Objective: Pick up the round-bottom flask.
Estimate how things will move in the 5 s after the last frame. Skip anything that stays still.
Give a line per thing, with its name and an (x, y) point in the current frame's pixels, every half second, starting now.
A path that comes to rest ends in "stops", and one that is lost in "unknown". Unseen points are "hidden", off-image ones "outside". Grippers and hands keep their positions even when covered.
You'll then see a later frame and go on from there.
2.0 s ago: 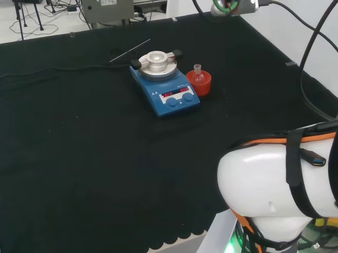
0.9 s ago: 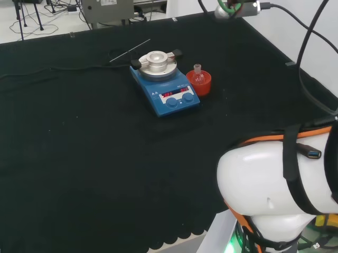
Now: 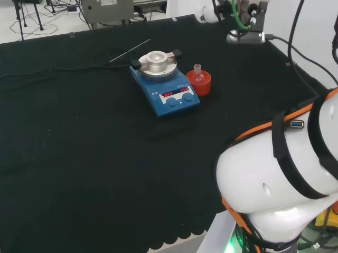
robot's hand: (205, 1) (203, 21) (198, 34) (200, 47) (205, 47) (207, 59) (204, 63) (201, 64) stops

